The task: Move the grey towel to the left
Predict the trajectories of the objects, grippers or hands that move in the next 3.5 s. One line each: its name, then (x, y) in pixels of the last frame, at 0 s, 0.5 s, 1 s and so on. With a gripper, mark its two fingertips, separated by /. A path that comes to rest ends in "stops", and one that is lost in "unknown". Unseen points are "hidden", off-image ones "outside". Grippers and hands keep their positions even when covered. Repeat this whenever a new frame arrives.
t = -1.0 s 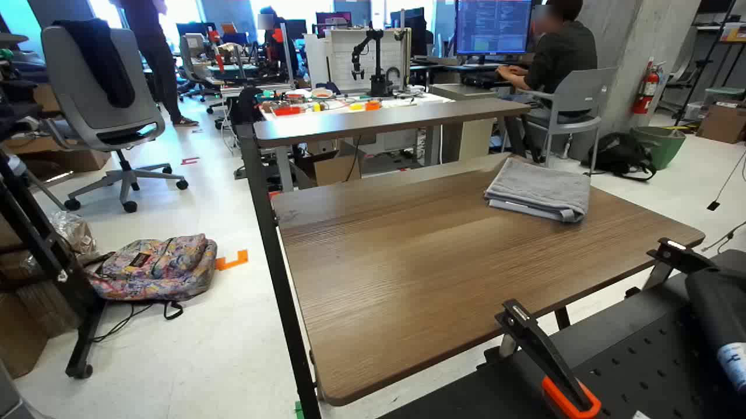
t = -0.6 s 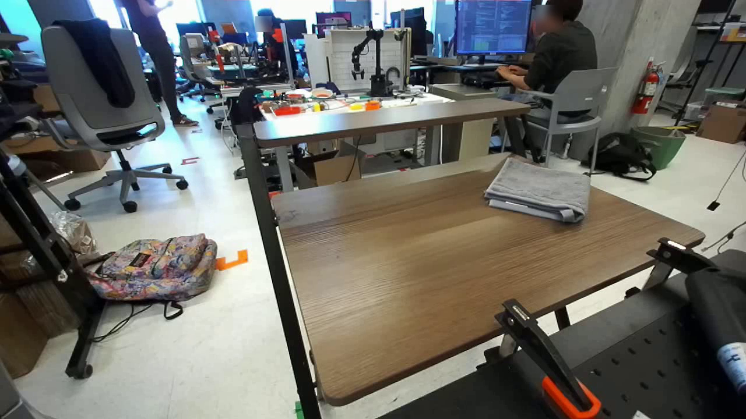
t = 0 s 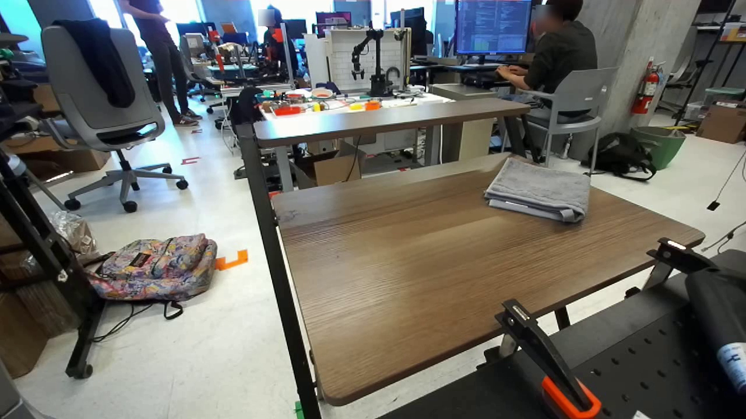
folded grey towel: (539, 190) (539, 190) (539, 190) (539, 190) (539, 190) (531, 192) (509, 200) (488, 207)
gripper: outside outside (614, 78)/(545, 78) (597, 112)/(540, 112) (601, 154)/(549, 152) (589, 188)/(538, 183) (571, 205)/(520, 202) (537, 219)/(486, 218)

